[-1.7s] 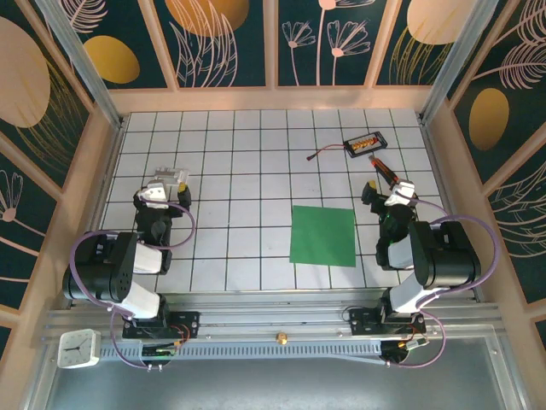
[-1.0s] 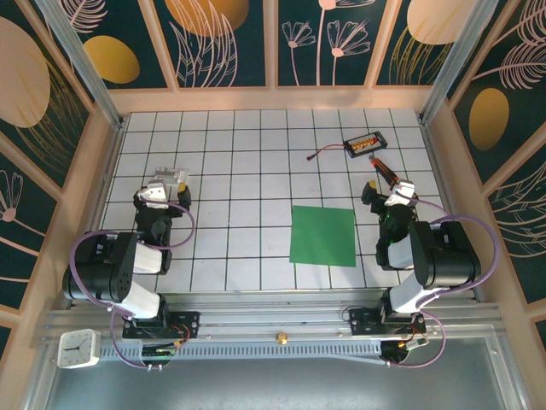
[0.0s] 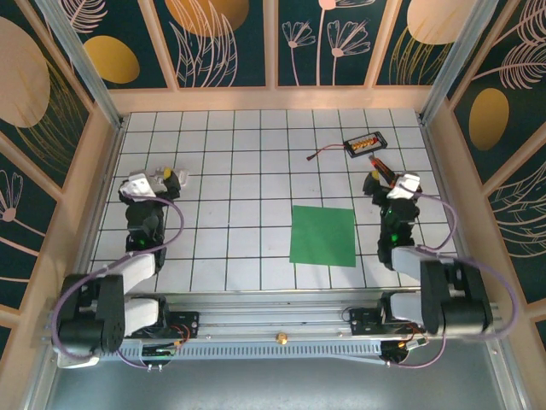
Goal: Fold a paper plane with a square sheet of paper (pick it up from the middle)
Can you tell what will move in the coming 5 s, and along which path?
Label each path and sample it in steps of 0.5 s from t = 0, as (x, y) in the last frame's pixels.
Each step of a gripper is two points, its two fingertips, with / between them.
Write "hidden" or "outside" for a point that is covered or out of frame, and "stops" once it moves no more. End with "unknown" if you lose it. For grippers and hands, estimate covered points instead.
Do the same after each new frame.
green square sheet of paper: (323, 236) (323, 236) (319, 235) (306, 231) (306, 231) (301, 229) (290, 223) (282, 218) stops
robot's left gripper: (134, 178)/(165, 170) (196, 187)/(221, 180) (200, 187)/(224, 180) (199, 192)/(223, 183) (214, 197)/(237, 190) (227, 200)/(251, 194) (226, 205)/(249, 199) (267, 202)/(295, 206) (268, 210)/(295, 219) (271, 210)/(295, 219) (274, 211)/(294, 218)
robot's right gripper: (377, 172)/(407, 180) (301, 211)/(318, 211) (293, 229)/(301, 229) (256, 199)/(262, 202) (300, 216)/(307, 217) (314, 249)/(318, 250) (280, 231)/(283, 232) (334, 179)/(357, 190) (351, 191)/(374, 203) stops

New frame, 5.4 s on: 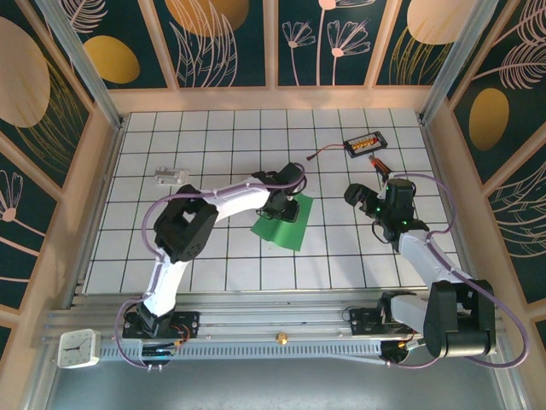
green square sheet of paper: (285, 218) (297, 198) (287, 225) (283, 227) (282, 226) stops
robot's left gripper: (282, 214)/(291, 217) (292, 196)/(295, 194) (281, 221)/(285, 218) (274, 224)/(279, 222) (274, 224)/(282, 220) (272, 223)/(278, 220) stops
robot's right gripper: (350, 191)/(373, 204) (335, 186)/(354, 194) (299, 210)/(310, 212) (293, 213)/(302, 214) (293, 211)/(302, 213) (294, 212)/(302, 214) (293, 214)/(300, 216) (292, 211)/(299, 213) (292, 211)/(299, 213) (297, 215)/(304, 216) (291, 224)/(296, 226)

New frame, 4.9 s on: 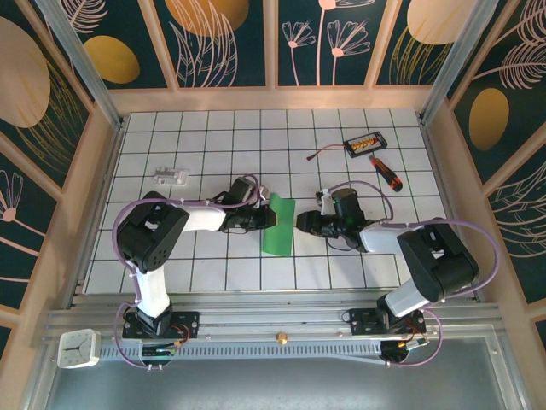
robot's left gripper: (272, 222)/(275, 221) (272, 222)/(274, 221) (271, 221)/(274, 221) (271, 221)/(274, 221) (272, 222)/(274, 221) (271, 222)/(274, 221) (271, 222)/(274, 221) (271, 222)/(274, 221) (271, 221)/(274, 221) (271, 221)/(277, 220) (252, 213)/(263, 211)
robot's right gripper: (295, 222)/(301, 224) (290, 224)/(295, 226) (295, 219)/(300, 221) (303, 210)/(308, 212) (302, 210)/(307, 213) (296, 212)/(301, 214) (293, 216)/(298, 218) (285, 218)/(287, 219) (284, 223)/(285, 223) stops

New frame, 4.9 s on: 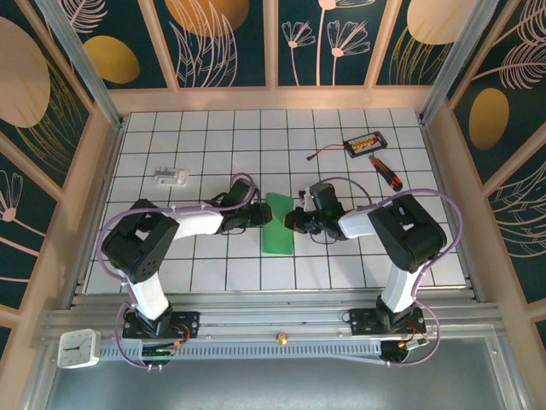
robot's left gripper: (257, 217)/(268, 214) (274, 210)/(279, 209) (265, 217)/(268, 216) (271, 208)/(275, 207) (264, 205)/(268, 204) (268, 198)/(271, 197) (259, 198)/(264, 197) (270, 223)/(272, 222) (264, 230)/(266, 229) (271, 239)/(273, 238) (267, 241)/(270, 240)

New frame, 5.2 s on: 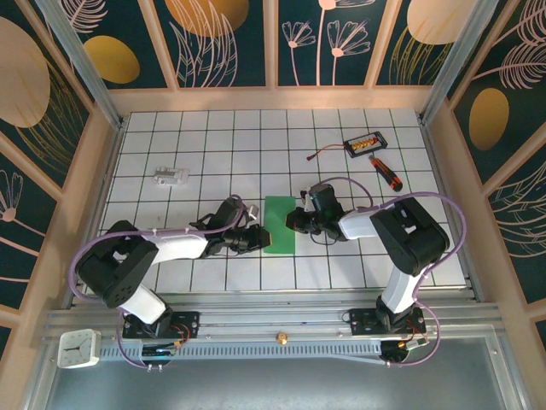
robot's left gripper: (268, 243)/(271, 242) (261, 246)/(264, 245) (265, 236)/(267, 235) (259, 231)/(262, 230) (271, 230)/(271, 230) (267, 238)/(268, 238) (268, 233)/(269, 232) (266, 231)/(267, 230) (267, 223)/(269, 222) (268, 232)/(268, 232) (269, 232)/(269, 232)

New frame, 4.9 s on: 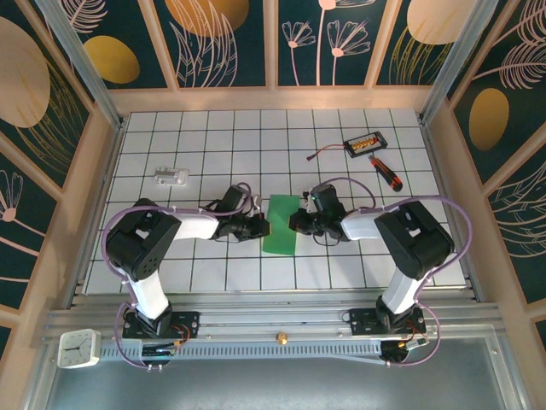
robot's right gripper: (290, 224)/(290, 224) (279, 205)/(279, 205) (270, 212)/(270, 213) (268, 213)/(268, 213) (267, 212)/(268, 212) (268, 207)/(268, 208) (269, 201)/(269, 202) (270, 195)/(270, 195) (293, 173)/(293, 173) (283, 193)/(283, 193) (269, 202)/(270, 202)

